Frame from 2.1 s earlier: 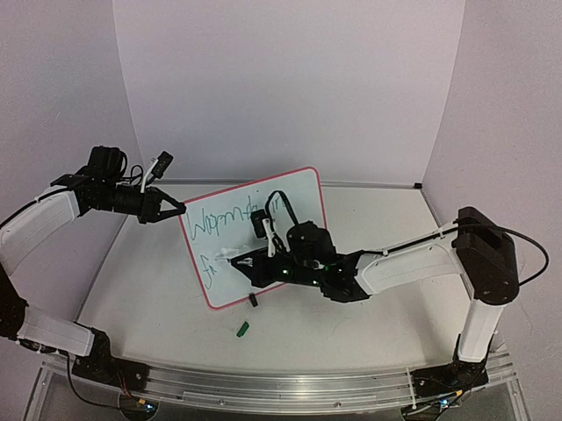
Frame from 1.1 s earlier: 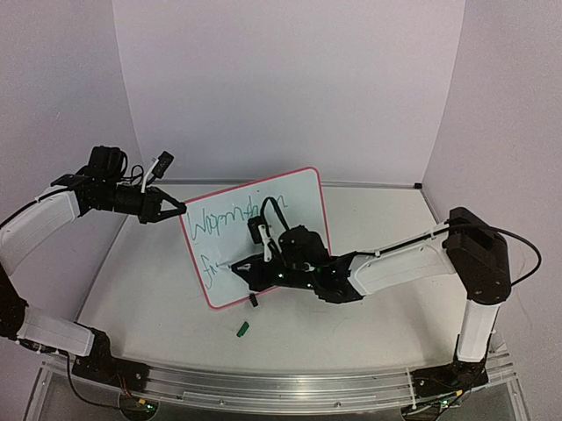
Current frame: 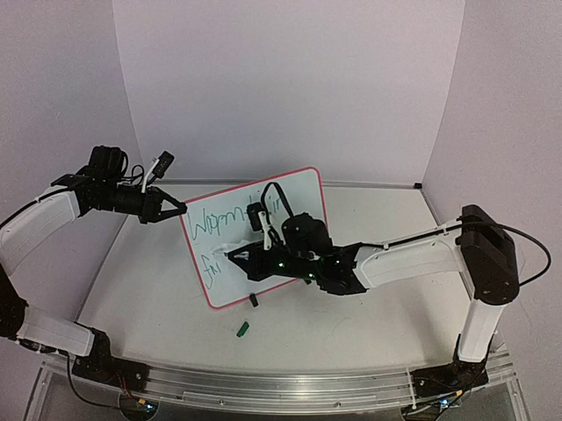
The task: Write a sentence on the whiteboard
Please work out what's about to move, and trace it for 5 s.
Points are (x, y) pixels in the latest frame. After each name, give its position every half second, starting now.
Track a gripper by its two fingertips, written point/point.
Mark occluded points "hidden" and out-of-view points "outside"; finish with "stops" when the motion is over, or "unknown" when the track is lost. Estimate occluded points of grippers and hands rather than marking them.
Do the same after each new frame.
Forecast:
white marker pen: (230, 254) (230, 261) (234, 263) (237, 263) (239, 264) (240, 262) (238, 259) (239, 262) (245, 267) (248, 260) (248, 259)
right gripper: (227, 253)/(228, 257) (228, 260)/(229, 264) (232, 261)/(232, 265) (234, 262)/(235, 266) (237, 262)/(237, 267) (237, 261)/(238, 265) (236, 258)/(237, 262) (236, 260)/(237, 265) (243, 265)/(243, 270) (245, 258)/(245, 263) (246, 258)/(246, 262)

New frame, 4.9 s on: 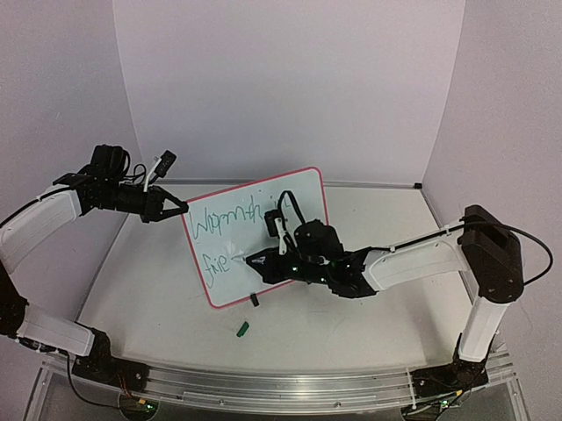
white marker pen: (249, 259) (248, 263) (249, 266) (250, 257) (251, 253) (252, 254) (254, 260) (262, 258) (263, 254) (263, 249) (260, 254)
right gripper: (246, 257)/(246, 261) (245, 261)/(245, 266) (246, 264)/(246, 269) (248, 255)/(248, 260) (248, 251)/(249, 255) (249, 252)/(250, 257) (252, 258)/(252, 263) (259, 256)/(259, 261) (260, 252)/(260, 257) (260, 247)/(260, 252) (258, 252)/(258, 256)

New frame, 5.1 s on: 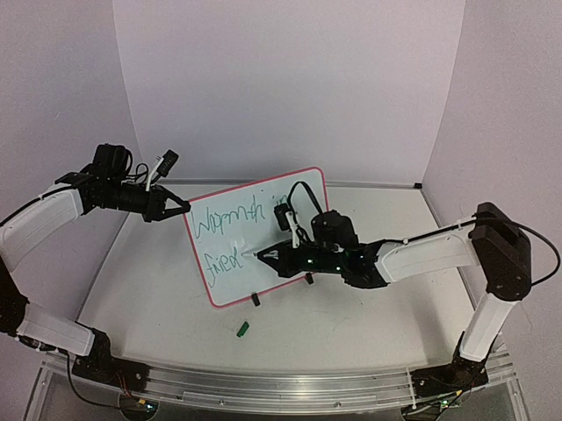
white marker pen: (260, 254) (257, 256) (260, 260) (264, 262) (265, 263) (267, 256) (269, 246) (265, 241) (265, 243) (269, 256) (270, 259)
right gripper: (257, 253)/(257, 257) (255, 254)/(255, 259) (257, 258)/(257, 262) (261, 261)/(261, 265) (262, 261)/(262, 266) (265, 254)/(265, 259) (266, 244)/(266, 248) (262, 239)/(262, 243) (263, 242)/(263, 246) (266, 254)/(266, 259) (268, 258)/(268, 262)

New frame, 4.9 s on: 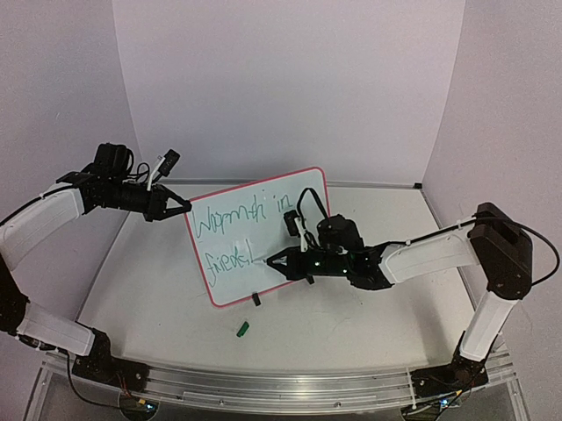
white marker pen: (270, 261) (273, 257) (275, 254) (276, 258) (278, 257) (278, 250) (278, 250) (282, 256) (281, 252) (277, 241) (281, 243)
right gripper: (267, 259)/(267, 263) (270, 255)/(270, 259) (272, 253)/(272, 257) (274, 256)/(274, 261) (275, 255)/(275, 259) (275, 249)/(275, 253) (276, 248)/(276, 253) (279, 254)/(279, 258) (278, 251)/(278, 255) (275, 239)/(275, 243) (278, 241)/(278, 246)

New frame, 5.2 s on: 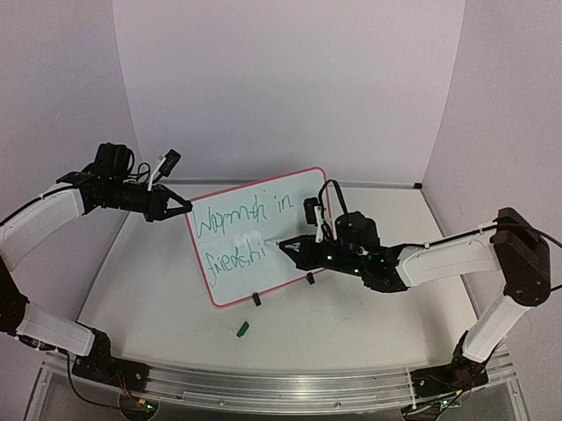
white marker pen: (282, 244) (284, 244) (288, 258) (288, 255) (286, 246) (287, 246) (289, 246) (289, 251) (293, 256) (298, 260) (299, 259)
right gripper: (279, 242)/(279, 246) (282, 242)/(282, 246) (285, 257)/(285, 261) (285, 253)/(285, 257) (283, 244)/(283, 248) (284, 245)/(284, 249) (287, 245)/(287, 249) (286, 250)/(286, 254) (291, 254)/(290, 258) (296, 258)/(295, 262) (296, 257)/(296, 261)

